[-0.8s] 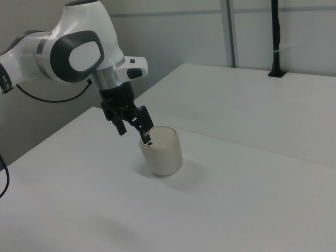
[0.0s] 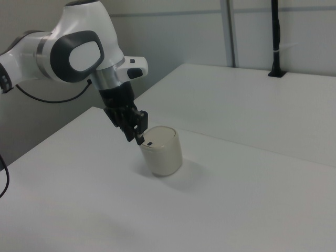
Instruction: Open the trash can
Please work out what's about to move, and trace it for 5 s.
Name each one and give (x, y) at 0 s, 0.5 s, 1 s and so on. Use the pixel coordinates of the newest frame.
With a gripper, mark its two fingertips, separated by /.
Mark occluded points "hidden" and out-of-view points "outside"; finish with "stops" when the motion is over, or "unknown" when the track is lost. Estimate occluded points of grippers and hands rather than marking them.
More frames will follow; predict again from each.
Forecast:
cream trash can lid: (158, 137) (158, 137) (158, 137) (158, 137) (158, 137) (159, 130) (161, 123) (162, 118) stops
gripper: (142, 142)/(132, 139) (137, 141)/(136, 141) (149, 141)/(149, 141) (154, 135)/(154, 135) (154, 137)/(153, 137) (157, 140)/(156, 140) (154, 129)/(153, 128) (135, 110)/(134, 110) (131, 121)/(128, 120) (133, 135)/(130, 134) (142, 142)/(133, 141)

